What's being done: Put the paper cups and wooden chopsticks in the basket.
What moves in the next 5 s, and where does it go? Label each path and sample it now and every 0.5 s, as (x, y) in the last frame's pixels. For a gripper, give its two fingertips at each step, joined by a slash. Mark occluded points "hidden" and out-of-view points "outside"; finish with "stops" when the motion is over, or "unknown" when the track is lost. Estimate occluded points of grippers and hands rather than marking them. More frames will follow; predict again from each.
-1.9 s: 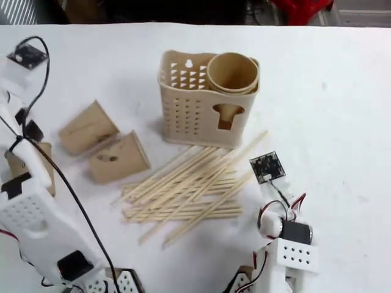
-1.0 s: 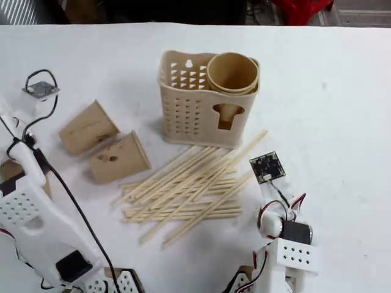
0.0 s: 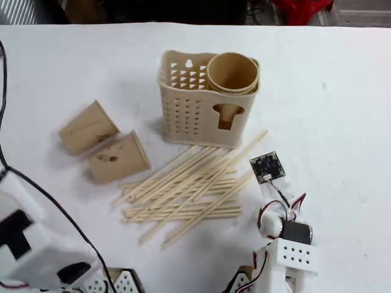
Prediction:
brown paper cup: hidden (15, 128) (148, 54) (218, 32) (229, 61) (233, 72) stops
brown paper cup: (89, 129) (89, 129) hidden (89, 129) (89, 129) (89, 129) (89, 129) (88, 130) (85, 136) (79, 139) (55, 149)
left gripper: outside (12, 110)/(24, 110) (162, 52)/(171, 56) (232, 40)/(241, 44) (237, 57)/(249, 63) (213, 58)/(230, 63) (110, 60)/(133, 62) (89, 108)/(108, 106) (96, 120)/(113, 116) (86, 121)/(98, 118) (58, 130)/(66, 127)

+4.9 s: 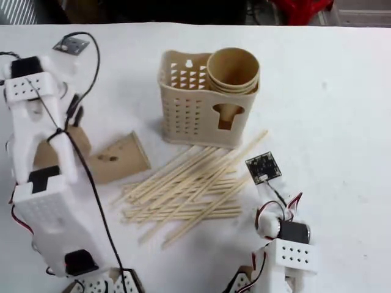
brown paper cup: (62, 149) (26, 151) (5, 159) (3, 132) (48, 103) (162, 70) (228, 58) (235, 59) (243, 62) (240, 61) (236, 60)
left gripper: (68, 128)/(77, 126) (17, 137)/(22, 134) outside outside outside (183, 46)/(191, 49) (206, 47)/(213, 51) (214, 48)/(221, 51) (216, 47)/(229, 52) (208, 38)/(221, 43) (202, 32)/(214, 35)

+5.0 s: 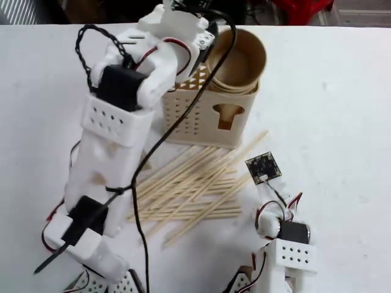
brown paper cup: (236, 60) (237, 60) (233, 69) stops
stained brown paper cup: (120, 159) (120, 159) (120, 159) (120, 159) (120, 159) (119, 160) (105, 162) (76, 164) (62, 152) (53, 136) (110, 97)
left gripper: (202, 32)/(214, 35) (215, 39)/(230, 44) (205, 24)/(221, 28) (107, 66)/(130, 66) (99, 120)/(118, 121) (120, 140)/(137, 143) (104, 148)/(114, 150) (58, 154)/(68, 153) (41, 144)/(51, 143) (34, 131)/(41, 130) (88, 92)/(95, 93)

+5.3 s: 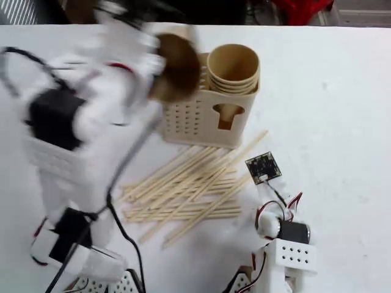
stained brown paper cup: (172, 64) (237, 65) (235, 64) (245, 57) (244, 55) (241, 48) (237, 50) (234, 65) (234, 69) stops
left gripper: (145, 58)/(153, 61) (214, 54)/(223, 59) (213, 51)/(228, 58) (207, 43)/(222, 49) (209, 42)/(224, 48) (212, 37)/(227, 42) (215, 41)/(230, 47) (219, 59)/(232, 65) (220, 59)/(235, 65) (220, 62)/(234, 68) (183, 64)/(200, 68)

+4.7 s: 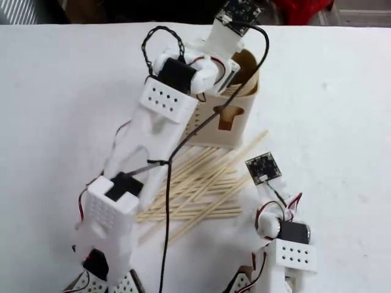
wooden chopstick: (209, 210) (209, 210) (209, 210) (209, 210) (209, 210) (209, 210) (209, 210) (209, 210) (208, 206) (208, 208) (205, 185)
wooden chopstick: (184, 204) (184, 204) (184, 204) (184, 204) (184, 204) (184, 204) (184, 204) (184, 204) (184, 204) (178, 198) (180, 186)
left gripper: (220, 65)/(234, 71) (159, 63)/(177, 66) (98, 61)/(121, 61) (87, 108)/(104, 108) (83, 128)/(98, 128) stops
right gripper: (261, 201)/(271, 199) (261, 201)/(271, 199) (261, 201)/(271, 199) (246, 198)/(254, 192) (226, 200)/(227, 189) (218, 204)/(214, 188) (220, 205)/(215, 186) (222, 206)/(216, 184) (218, 209)/(214, 194) (216, 206)/(215, 199) (209, 188)/(211, 184)

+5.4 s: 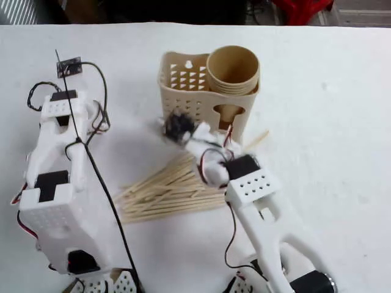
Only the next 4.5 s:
wooden chopstick: (200, 153) (185, 38) hidden hidden hidden (179, 81) stops
right gripper: (198, 154)/(202, 151) (182, 45)/(192, 44) (183, 41)/(197, 37) (184, 37)/(203, 30) (180, 89)/(195, 79) (175, 155)/(184, 143) (176, 195)/(182, 176) (178, 197)/(181, 183) (178, 190)/(180, 180) (177, 182)/(180, 174)

